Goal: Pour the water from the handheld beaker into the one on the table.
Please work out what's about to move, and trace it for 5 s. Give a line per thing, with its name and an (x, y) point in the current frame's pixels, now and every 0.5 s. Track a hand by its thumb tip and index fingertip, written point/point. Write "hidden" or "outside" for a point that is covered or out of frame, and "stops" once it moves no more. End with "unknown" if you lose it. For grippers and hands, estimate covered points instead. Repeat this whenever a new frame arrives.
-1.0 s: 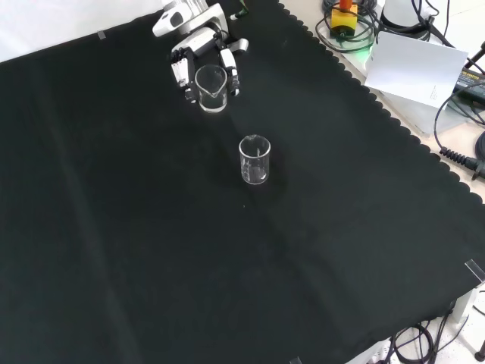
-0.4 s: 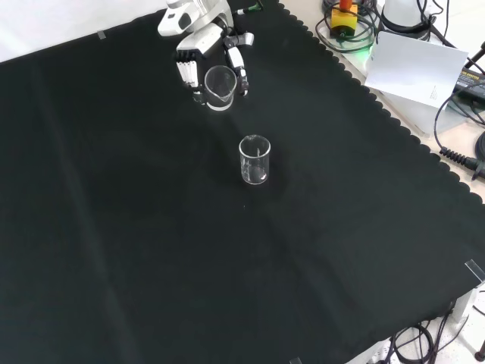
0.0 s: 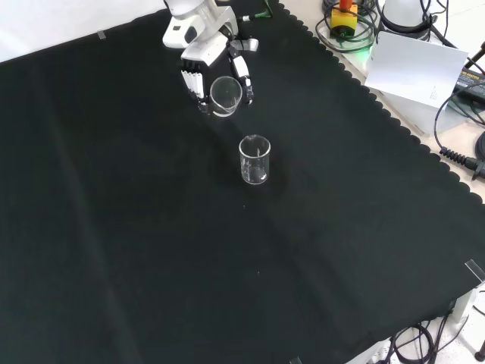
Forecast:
clear glass beaker with spout: (225, 96) (230, 100) (236, 99) (240, 103) (244, 107) (248, 111) (248, 114) (248, 115) stops
five-fingered robot hand: (249, 101)/(205, 110) (254, 104)/(210, 114) (259, 102)/(214, 114) (263, 105)/(219, 118) (267, 107)/(223, 122) (271, 110)/(227, 127) (271, 111)/(227, 129) (271, 111)/(227, 129) (270, 112)/(227, 130) stops

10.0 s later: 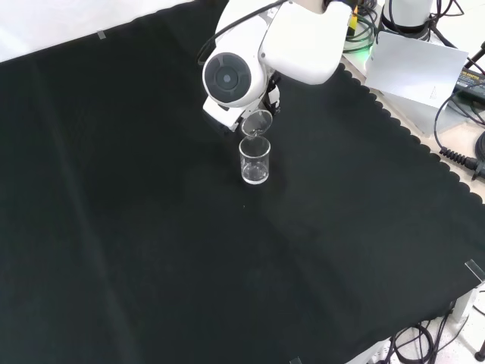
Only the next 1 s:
clear glass beaker with spout: (253, 115) (249, 113) (238, 105)
five-fingered robot hand: (277, 110)/(233, 130) (273, 108)/(227, 126) (260, 104)/(215, 119)

